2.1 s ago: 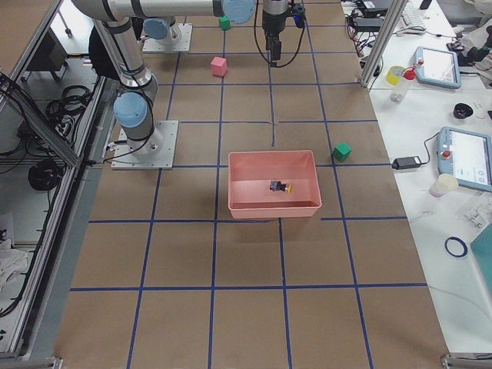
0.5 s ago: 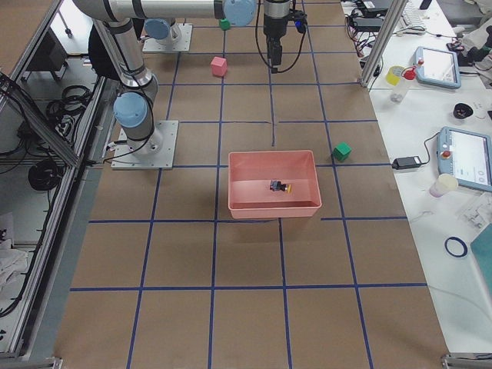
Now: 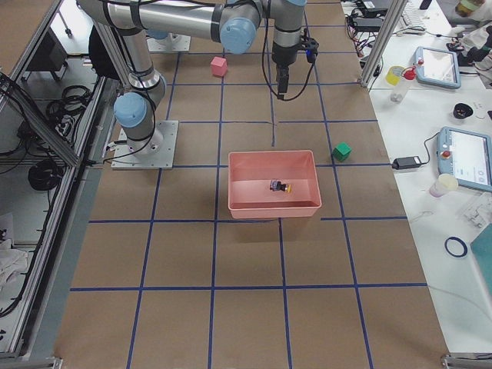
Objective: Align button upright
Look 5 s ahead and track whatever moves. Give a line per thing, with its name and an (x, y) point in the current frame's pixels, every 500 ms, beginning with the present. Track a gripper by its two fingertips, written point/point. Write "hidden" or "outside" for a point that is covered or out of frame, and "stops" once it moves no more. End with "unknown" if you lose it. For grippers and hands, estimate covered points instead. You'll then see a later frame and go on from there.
robot's right gripper: (279, 82)/(280, 98) (281, 107)/(280, 126) (282, 126)/(280, 146) (284, 139)/(281, 159) (281, 144)/(279, 164) (282, 146)/(280, 166) (284, 156)/(282, 175) (281, 166)/(281, 185) (278, 172)/(278, 192) (274, 173)/(274, 193) (272, 175)/(271, 194)

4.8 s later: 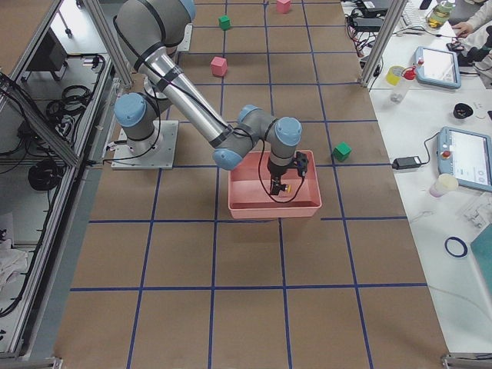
robot's right gripper: (273, 175)/(272, 194) (272, 176)/(269, 194) (269, 182)/(263, 200) (267, 185)/(261, 203) (269, 186)/(263, 204) (281, 186)/(275, 204) (291, 183)/(285, 202) (293, 175)/(286, 194) (290, 178)/(284, 196) (288, 181)/(283, 199) (286, 183)/(281, 202)

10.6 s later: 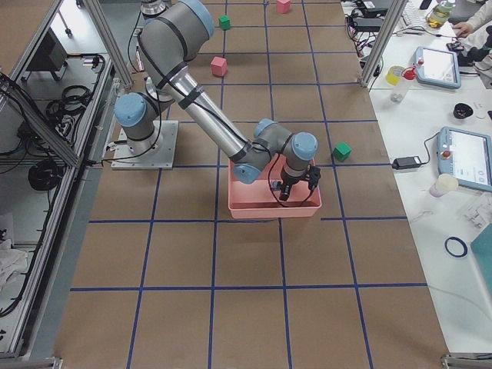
black push button with yellow cap: (280, 186) (279, 181) (277, 176) (272, 163) (282, 135) (288, 115) (291, 100) (294, 87) (295, 82) (295, 76) (296, 75)
robot's right gripper: (285, 184)/(281, 198) (284, 188)/(283, 195) (281, 179)/(280, 185) (277, 165)/(275, 172) (285, 134)/(286, 141) (299, 110)/(302, 116) (300, 96)/(304, 100) (297, 88)/(300, 93) (300, 82)/(303, 87) (298, 76)/(302, 80) (296, 75)/(302, 77)

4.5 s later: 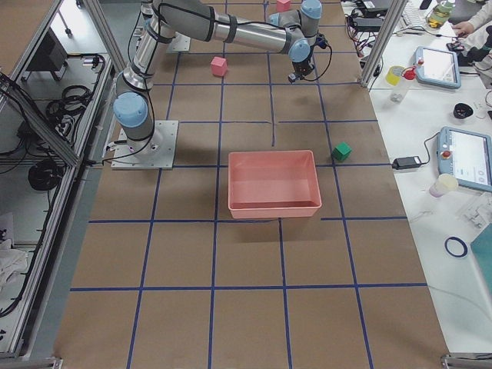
black push button with yellow cap: (295, 76) (296, 75) (295, 75) (289, 75) (286, 75) (285, 73) (286, 73) (288, 74) (286, 75) stops
robot's right gripper: (298, 76)/(302, 80) (296, 75)/(302, 76) (292, 74)/(298, 73) (284, 74)/(288, 71) (278, 79)/(280, 76) (279, 76)/(280, 72) (283, 78)/(283, 74) (283, 78)/(283, 74) (280, 81)/(280, 75) (281, 76)/(280, 63) (281, 66)/(285, 53)

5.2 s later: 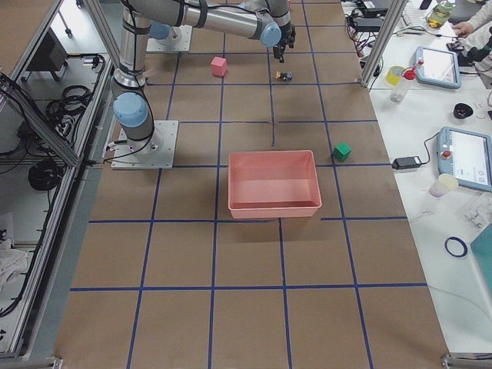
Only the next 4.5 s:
robot's left gripper: outside outside/(279, 1) (282, 8)/(285, 18) (283, 27)/(285, 38) (283, 48)/(286, 60) (282, 60)/(284, 72) (282, 65)/(284, 76) (281, 67)/(283, 78) (281, 71)/(282, 76) (284, 66)/(284, 71)
robot's right gripper: (282, 63)/(290, 50) (294, 69)/(313, 61) (306, 78)/(325, 82) (306, 93)/(314, 108) (286, 91)/(286, 106) (274, 76)/(274, 91) (269, 67)/(269, 81) stops

